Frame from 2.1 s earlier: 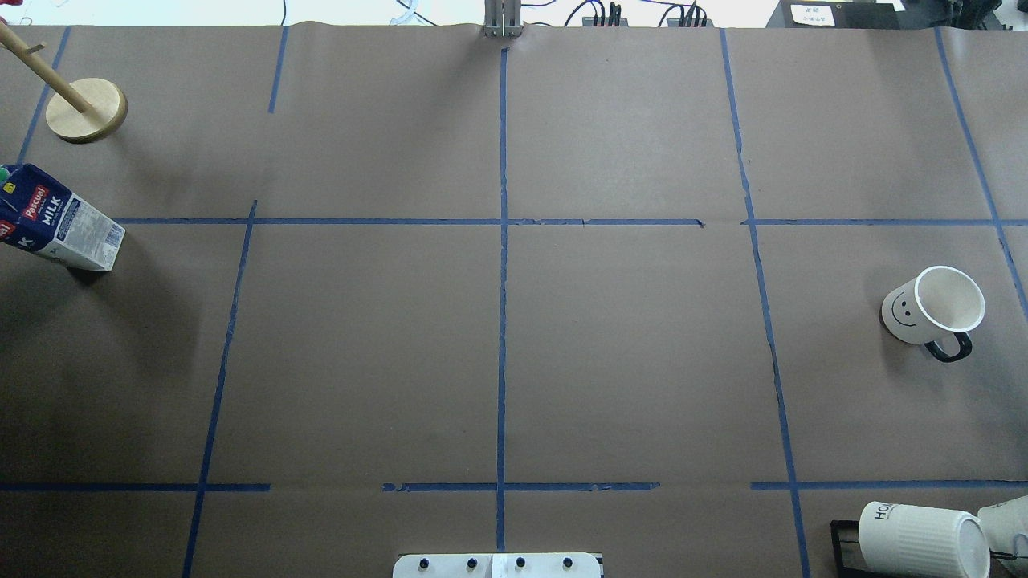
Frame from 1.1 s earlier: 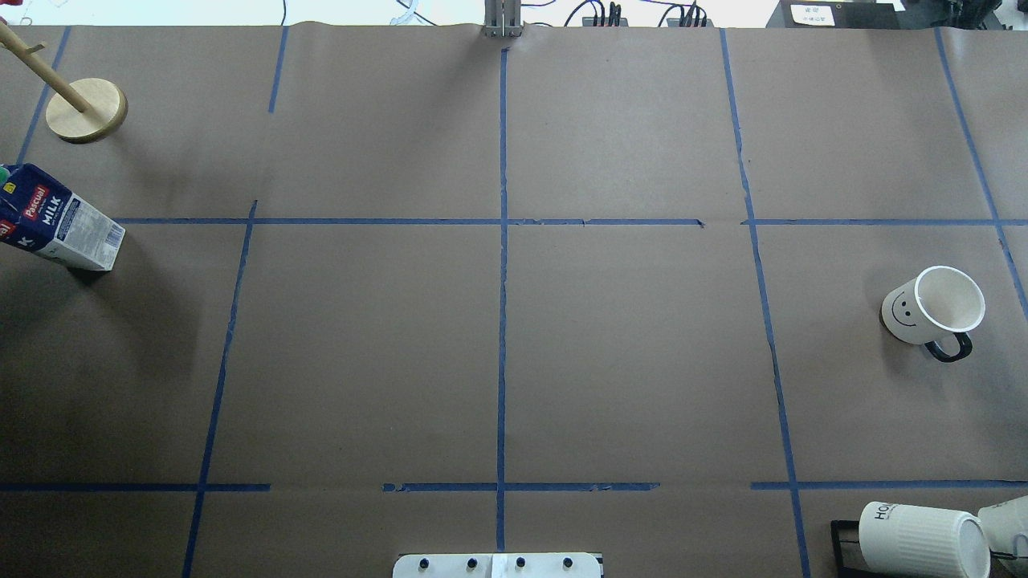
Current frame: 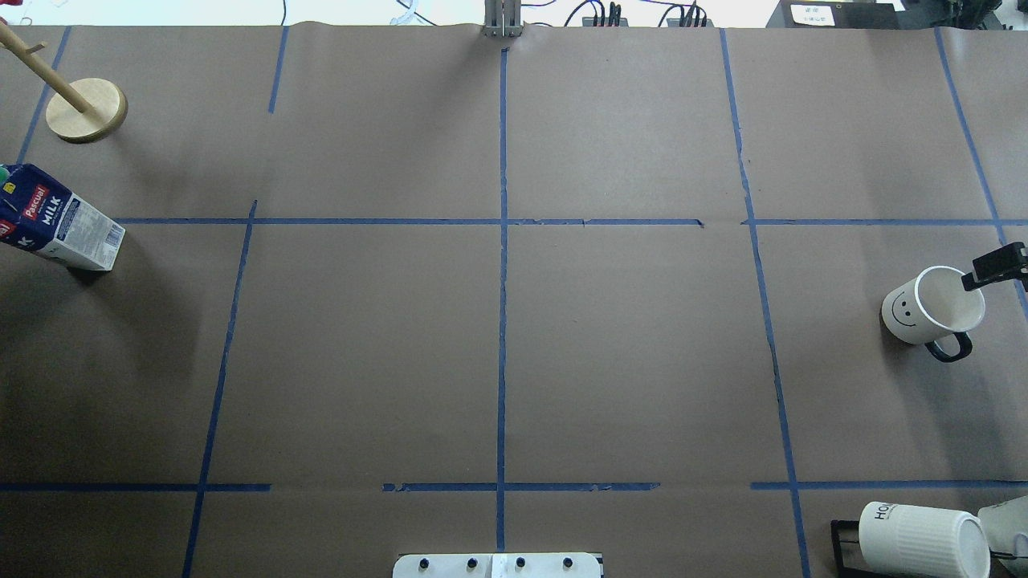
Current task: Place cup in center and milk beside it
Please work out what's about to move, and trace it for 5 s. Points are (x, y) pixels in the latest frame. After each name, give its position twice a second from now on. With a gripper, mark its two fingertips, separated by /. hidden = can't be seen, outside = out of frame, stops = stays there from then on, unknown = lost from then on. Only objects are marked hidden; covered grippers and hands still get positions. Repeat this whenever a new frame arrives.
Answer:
white mug with black handle: (932, 308) (930, 307) (857, 291) (692, 263) (589, 263) (515, 270) stops
blue and white milk carton: (56, 220) (56, 220) (56, 220) (56, 220) (56, 220) (56, 220) (56, 220) (56, 220) (56, 220) (58, 218) (90, 185)
robot's left gripper: outside outside outside outside outside outside outside outside/(24, 169) outside/(40, 189) (4, 208)/(60, 209) (27, 216)/(67, 217)
robot's right gripper: (961, 291)/(1017, 291) (947, 301)/(990, 300) (915, 284)/(919, 284) (685, 264)/(689, 264) (560, 262)/(565, 263) (542, 272)/(548, 273) (554, 235)/(598, 246) (658, 222)/(717, 231) (667, 225)/(726, 233) stops

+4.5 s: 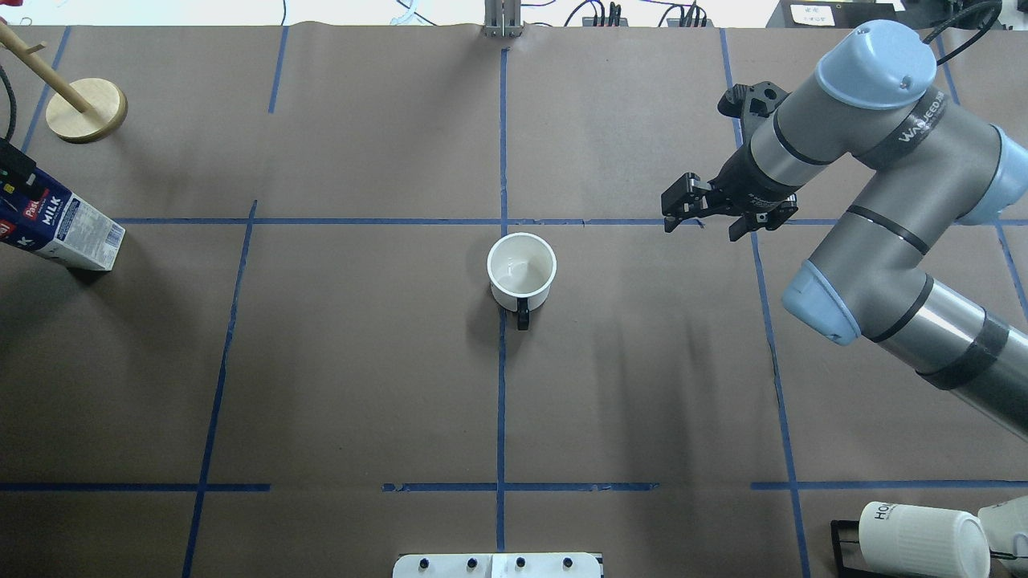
blue and white milk carton: (56, 220) (89, 187) (121, 154) (236, 184) (376, 233) (445, 258) stops
robot's left gripper: (2, 206)/(59, 207) (27, 217)/(66, 218) (80, 165)/(106, 164) (268, 182)/(295, 177) (406, 242)/(435, 237) (431, 253)/(460, 248) (378, 211)/(446, 198) (161, 127)/(229, 125) outside outside outside
robot's right gripper: (669, 227)/(728, 235) (669, 228)/(728, 236) (697, 222)/(756, 231) (759, 214)/(819, 223) (776, 211)/(836, 219) (776, 211)/(836, 219) (778, 205)/(838, 213) (846, 176)/(905, 184) (990, 173)/outside outside outside

